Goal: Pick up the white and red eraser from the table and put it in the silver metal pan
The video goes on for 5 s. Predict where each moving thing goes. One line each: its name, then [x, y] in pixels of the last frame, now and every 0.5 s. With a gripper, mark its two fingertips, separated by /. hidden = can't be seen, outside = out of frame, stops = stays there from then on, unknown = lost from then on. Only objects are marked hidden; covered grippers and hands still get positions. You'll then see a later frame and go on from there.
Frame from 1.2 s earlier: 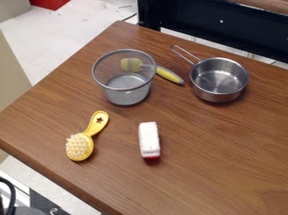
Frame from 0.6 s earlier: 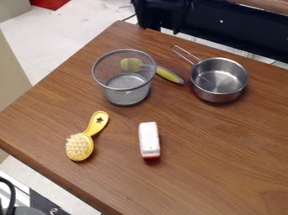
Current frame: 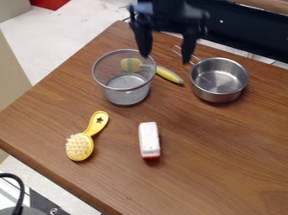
white and red eraser: [149, 141] [149, 141] [149, 141] [149, 141] [149, 141] [149, 141] [149, 141] [150, 141] [147, 141] [154, 108] [168, 74]
black robot gripper: [145, 57]/[185, 63] [133, 86]/[177, 89] [131, 102]/[173, 103] [128, 117]/[170, 117] [127, 129]/[169, 127] [129, 135]/[169, 132] [129, 137]/[168, 134] [136, 138]/[162, 137] [134, 138]/[159, 139] [143, 104]/[167, 109] [159, 70]/[182, 75]

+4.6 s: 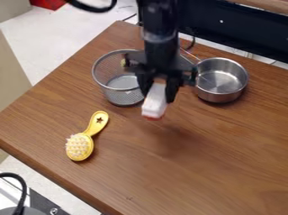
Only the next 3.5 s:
white and red eraser: [155, 101] [174, 71] [201, 59] [217, 62] [218, 70] [217, 77] [218, 80] [219, 80]
black robot gripper: [145, 97]/[169, 103] [164, 68]/[187, 73] [191, 56]/[213, 60] [207, 59]/[228, 63] [208, 68]/[229, 72] [207, 75]/[228, 79] [202, 72]/[232, 77] [192, 62]/[227, 65]

